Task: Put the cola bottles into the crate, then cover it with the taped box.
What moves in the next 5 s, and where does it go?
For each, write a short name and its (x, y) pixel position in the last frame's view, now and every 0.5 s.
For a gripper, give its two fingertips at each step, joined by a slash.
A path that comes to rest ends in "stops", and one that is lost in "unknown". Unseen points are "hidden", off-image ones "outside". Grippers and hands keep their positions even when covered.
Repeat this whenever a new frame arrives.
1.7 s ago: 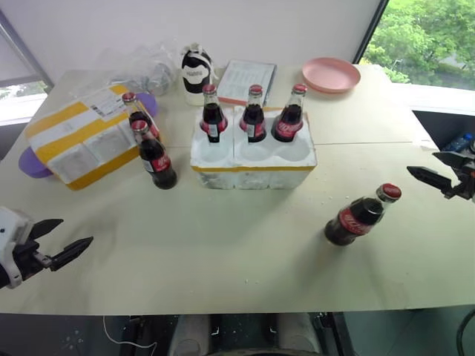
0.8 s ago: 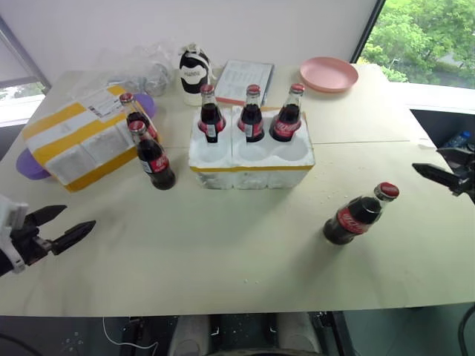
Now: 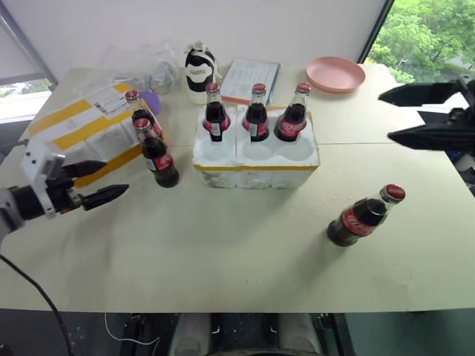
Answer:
glass cola bottle: (154, 156) (154, 156) (156, 156) (176, 124) (231, 88) (257, 118) (270, 138) stops
left gripper: (108, 163)/(130, 185) (139, 156)/(159, 177) (159, 153)/(177, 172) (180, 127)/(195, 148) (237, 95)/(252, 124) (259, 116)/(268, 145) (248, 124)/(257, 154) (182, 122)/(201, 145) (140, 127)/(167, 137) (149, 125)/(174, 136) (153, 121)/(179, 132)
right gripper: (377, 98)/(387, 135) (371, 108)/(376, 144) (368, 113)/(370, 149) (370, 116)/(371, 150) (375, 121)/(373, 153) (379, 122)/(374, 153) (379, 123)/(373, 153) (374, 121)/(368, 152) (369, 119)/(365, 148) (372, 120)/(368, 149) (375, 120)/(369, 149)

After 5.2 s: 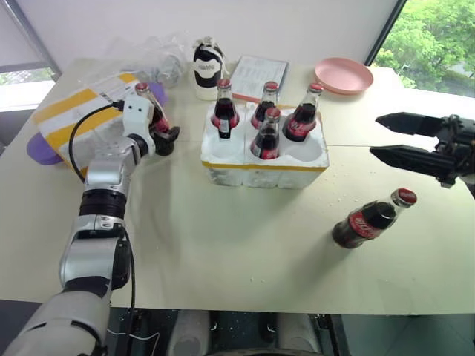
glass cola bottle: (155, 121) (153, 108) (196, 107) (223, 110) (223, 122) (223, 135) stops
glass cola bottle: (367, 219) (367, 219) (367, 219) (367, 219) (367, 219) (367, 219) (367, 219) (366, 218) (378, 214) (382, 195) (349, 127)
left gripper: (154, 118)/(180, 128) (154, 108)/(178, 118) (203, 110)/(221, 125) (229, 112)/(242, 133) (213, 112)/(217, 139) (197, 113)/(193, 145) (220, 141)/(214, 176) (233, 155)/(228, 190) (234, 153)/(230, 188) (233, 149)/(230, 186) (231, 146)/(229, 182)
right gripper: (375, 120)/(369, 149) (373, 121)/(368, 152) (372, 127)/(366, 159) (377, 132)/(369, 162) (407, 133)/(394, 161) (437, 135)/(419, 160) (419, 196)/(396, 215) (385, 219)/(361, 237) (373, 209)/(347, 218) (373, 189)/(347, 197) (339, 125)/(315, 135)

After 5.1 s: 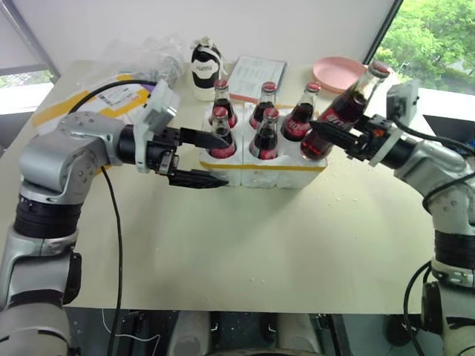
glass cola bottle: (343, 113) (317, 109) (307, 121) (305, 140) stops
white foam box with yellow tape: (97, 125) (97, 125) (97, 125) (97, 125) (97, 125) (97, 125) (97, 125) (97, 122) (98, 89) (156, 38) (245, 36)
left gripper: (230, 145)/(229, 182) (227, 144)/(228, 181) (227, 143)/(229, 179) (209, 138)/(215, 174) (111, 137)/(130, 170) (12, 186)/(26, 203) (29, 152)/(44, 167) (38, 142)/(49, 156) (35, 106)/(43, 118) (68, 39)/(75, 52) (140, 21)/(145, 38)
right gripper: (332, 112)/(309, 123) (313, 108)/(291, 120) (304, 121)/(280, 133) (318, 121)/(295, 143) (373, 90)/(355, 124) (365, 94)/(355, 129) (359, 103)/(354, 148) (364, 100)/(355, 144) (373, 107)/(361, 147) (381, 128)/(368, 162) (384, 133)/(369, 166)

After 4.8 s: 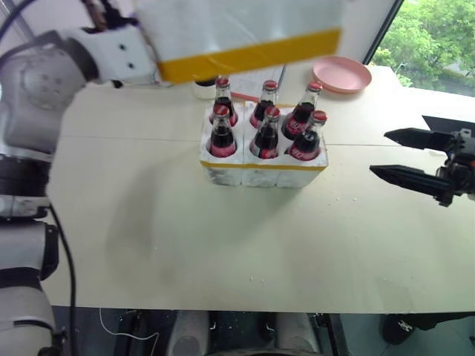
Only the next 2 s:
white foam box with yellow tape: (239, 19) (254, 62) (269, 106) (272, 114) (272, 114)
left gripper: (129, 6)/(135, 21) (156, 45)/(159, 63) (182, 83)/(182, 105) (155, 123)/(161, 157) (116, 131)/(128, 157)

